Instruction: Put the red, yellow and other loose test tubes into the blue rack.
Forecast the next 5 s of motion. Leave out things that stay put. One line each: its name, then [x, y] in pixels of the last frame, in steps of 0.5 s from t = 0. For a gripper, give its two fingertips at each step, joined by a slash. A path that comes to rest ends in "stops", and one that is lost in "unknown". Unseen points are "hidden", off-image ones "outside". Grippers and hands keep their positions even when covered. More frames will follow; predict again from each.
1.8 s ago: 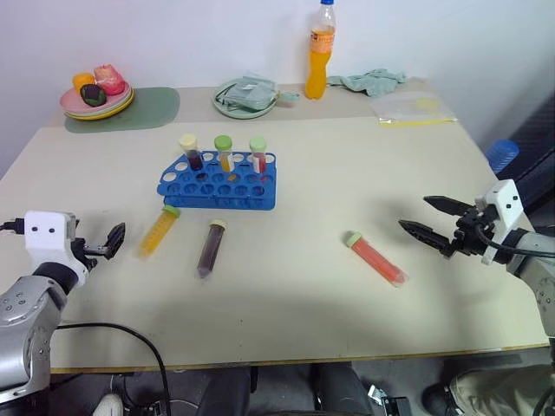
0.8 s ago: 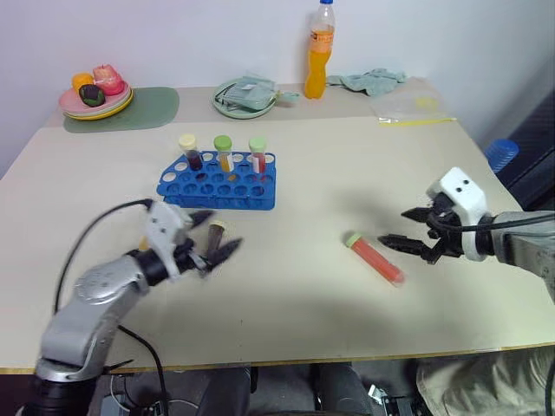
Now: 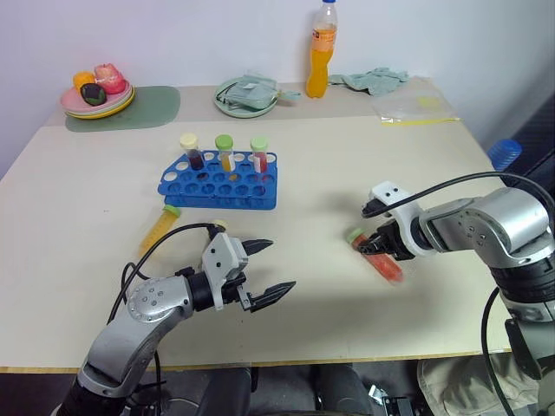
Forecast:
red test tube with pale green cap: [376, 256] [280, 172] [240, 161] [239, 163] [240, 163] [246, 175] [248, 182] [247, 182] [250, 182] [257, 181] [258, 181]
yellow test tube with green cap: [159, 231] hidden [150, 234] [150, 234] [150, 234] [150, 234] [149, 235] [146, 235] [116, 208] [153, 165] [212, 159]
left gripper: [274, 242]/[297, 282] [202, 203]/[232, 223] [155, 203]/[193, 215] [152, 211]/[188, 224] [151, 211]/[187, 223] [155, 208]/[191, 219] [152, 212]/[179, 221] [142, 222]/[156, 230] [106, 203]/[124, 209] [143, 165]/[162, 167] [202, 161]/[220, 162]
right gripper: [357, 249]/[373, 237] [265, 165]/[284, 155] [225, 150]/[243, 144] [225, 152]/[242, 146] [226, 153]/[243, 146] [225, 147]/[251, 134] [243, 176]/[269, 150] [270, 231]/[286, 193] [268, 246]/[284, 205] [266, 250]/[282, 211] [268, 248]/[286, 212]

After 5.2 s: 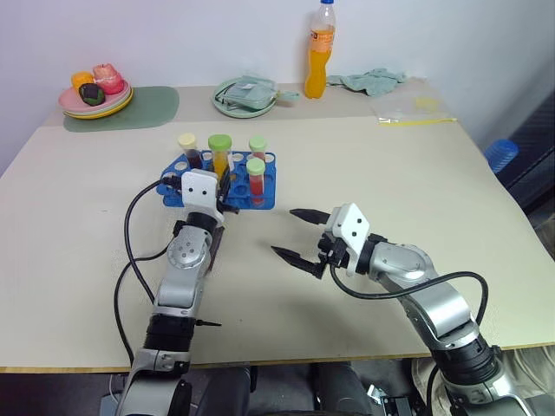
yellow test tube with green cap: [222, 164] [224, 164] [222, 177] [221, 180] [222, 180] [226, 180] [228, 179] [225, 179] stops
dark purple test tube with cream cap: [211, 249] [211, 249] [211, 249] [211, 249] [198, 228] [167, 176] [153, 141] [190, 160] [193, 159] [190, 167] [186, 181]
left gripper: [212, 166]/[229, 166] [214, 168]/[232, 169] [182, 154]/[220, 162] [190, 210]/[224, 219] [188, 225]/[217, 233] [159, 175]/[182, 178] [146, 140]/[164, 140] [180, 158]/[198, 158] [184, 153]/[200, 153] [178, 161]/[201, 163] [156, 173]/[201, 181]
right gripper: [271, 246]/[289, 211] [271, 246]/[290, 211] [274, 248]/[292, 214] [288, 250]/[302, 212] [289, 250]/[302, 211] [279, 250]/[294, 211] [269, 246]/[285, 209] [268, 241]/[286, 205] [269, 239]/[288, 204] [269, 238]/[288, 204] [286, 233]/[306, 200]

